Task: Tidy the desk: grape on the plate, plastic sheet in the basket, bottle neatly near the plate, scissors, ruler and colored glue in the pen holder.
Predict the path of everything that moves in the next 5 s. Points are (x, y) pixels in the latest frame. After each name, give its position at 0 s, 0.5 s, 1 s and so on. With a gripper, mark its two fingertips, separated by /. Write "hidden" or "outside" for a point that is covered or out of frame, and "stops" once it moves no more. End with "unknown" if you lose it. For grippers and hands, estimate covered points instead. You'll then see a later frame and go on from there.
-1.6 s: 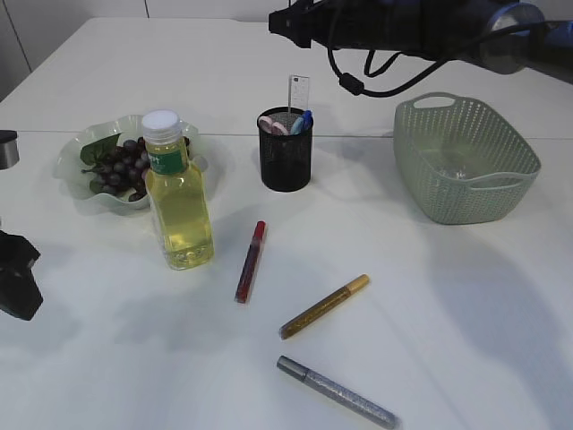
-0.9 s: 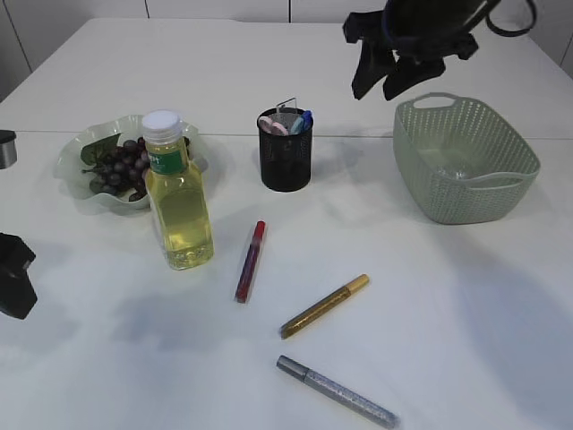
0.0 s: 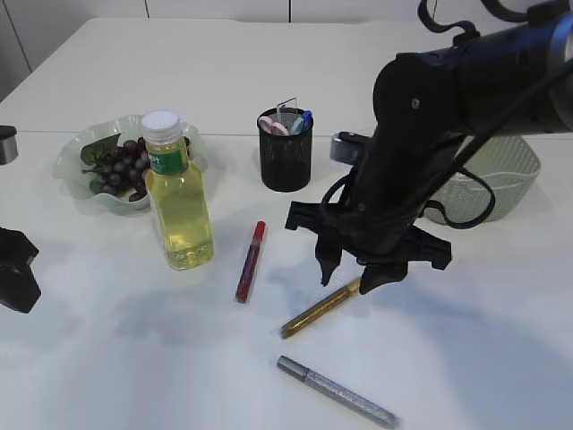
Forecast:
gold glitter glue pen: (324, 306) (324, 306) (324, 306) (324, 306) (324, 307) (324, 295) (325, 257) (318, 147) (314, 61) (297, 49) (288, 76)
robot's left gripper: outside/(27, 302) outside/(27, 302) outside/(27, 302) outside/(26, 302) outside/(26, 302) outside/(26, 302) outside/(26, 301) outside/(28, 299) outside/(33, 307) outside/(29, 318) outside/(28, 318)
robot's right gripper: (323, 282)/(357, 290) (338, 275)/(366, 295) (322, 276)/(346, 297) (326, 293)/(350, 314) (323, 296)/(344, 316) (329, 302)/(338, 310) (327, 263)/(334, 268) (315, 153)/(321, 156) (314, 38)/(319, 40) (293, 42)/(298, 43) (285, 63)/(292, 63)

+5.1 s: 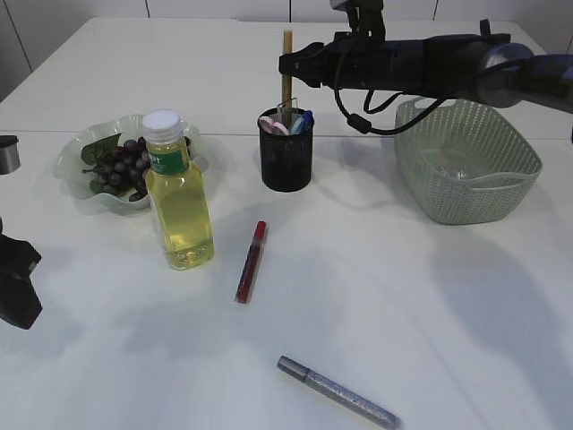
gold glitter glue pen: (286, 82) (283, 102) (279, 123) (275, 143) stops
robot's left gripper: outside/(28, 318) outside/(28, 318) outside/(29, 318) outside/(32, 312) (0, 306)/(33, 309) (5, 306)/(35, 308) (13, 302)/(43, 303) stops
robot's right gripper: (283, 66)/(291, 66) (278, 67)/(292, 66) (332, 52)/(351, 52) (391, 98)/(415, 96) (358, 280)/(381, 263) (302, 365)/(322, 337) (307, 394)/(322, 365) (304, 396)/(318, 368) (304, 401)/(317, 373) (308, 394)/(314, 380) (308, 393)/(314, 381)

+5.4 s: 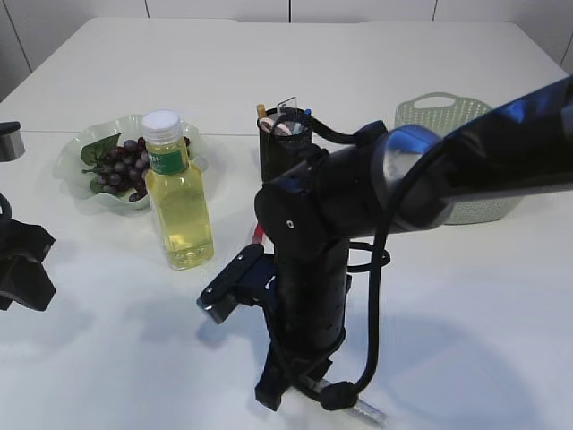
silver glitter glue pen: (329, 391) (283, 222) (294, 56) (289, 62) (284, 67) (280, 92) (277, 142) (277, 142) hidden hidden hidden
robot's left gripper: (14, 300)/(44, 301) (14, 301)/(44, 302) (12, 305)/(41, 306) (11, 307)/(41, 308) (9, 310)/(39, 311) (9, 310)/(39, 311) (9, 310)/(39, 311) (13, 303)/(43, 304) (26, 278)/(56, 278) stops
robot's right gripper: (303, 388)/(309, 378) (264, 218)/(272, 214) (282, 42)/(288, 41) (261, 14)/(267, 13) (269, 27)/(275, 25) (276, 44)/(282, 41) (269, 43)/(289, 38) (296, 47)/(323, 53) (280, 115)/(309, 118) (254, 166)/(283, 169) (255, 203)/(282, 210)

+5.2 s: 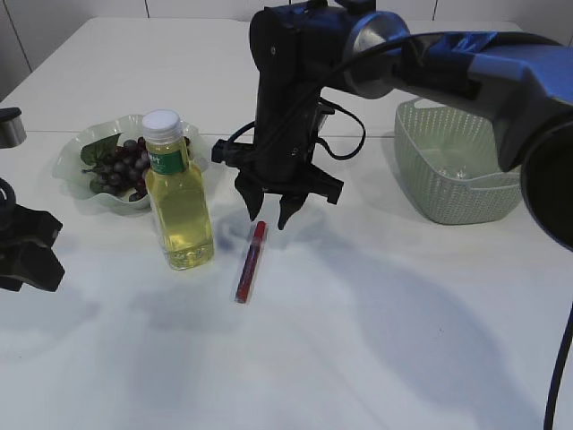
red glitter glue pen: (251, 262) (251, 262) (251, 262) (251, 262) (251, 262) (251, 262) (256, 266) (261, 270) (267, 250) (281, 180) (300, 80)
robot's right gripper: (257, 214)/(282, 223) (253, 222)/(277, 231) (251, 237)/(275, 245) (247, 238)/(271, 246) (251, 241)/(274, 248) (249, 242)/(272, 248) (249, 249)/(273, 256) (262, 253)/(269, 255) (265, 258)/(273, 258) (289, 162)/(296, 164) (295, 53)/(300, 56)

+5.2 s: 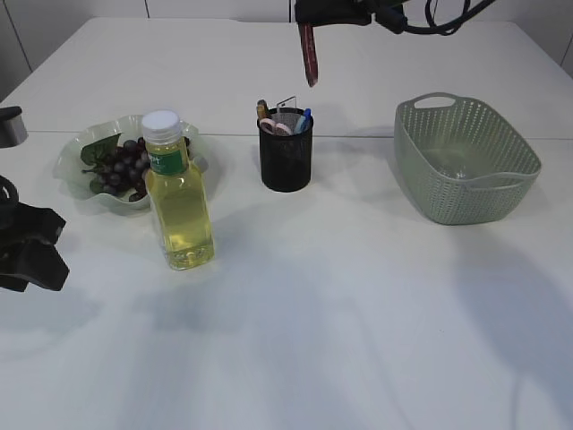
red glitter glue pen: (307, 39) (298, 35) (292, 46) (285, 106) (279, 148) stops
robot's left gripper: (30, 281)/(60, 280) (21, 287)/(51, 287) (20, 287)/(49, 288) (21, 284)/(50, 285) (21, 283)/(50, 284) (19, 286)/(48, 287) (10, 283)/(39, 286) (7, 260)/(37, 262) (1, 245)/(32, 243) outside outside
robot's right gripper: (300, 19)/(305, 23) (294, 15)/(298, 16) (289, 37)/(293, 36) (287, 52)/(292, 52) (287, 42)/(304, 43) (359, 74)/(379, 76) (472, 38)/(502, 34) (552, 103)/outside outside outside outside

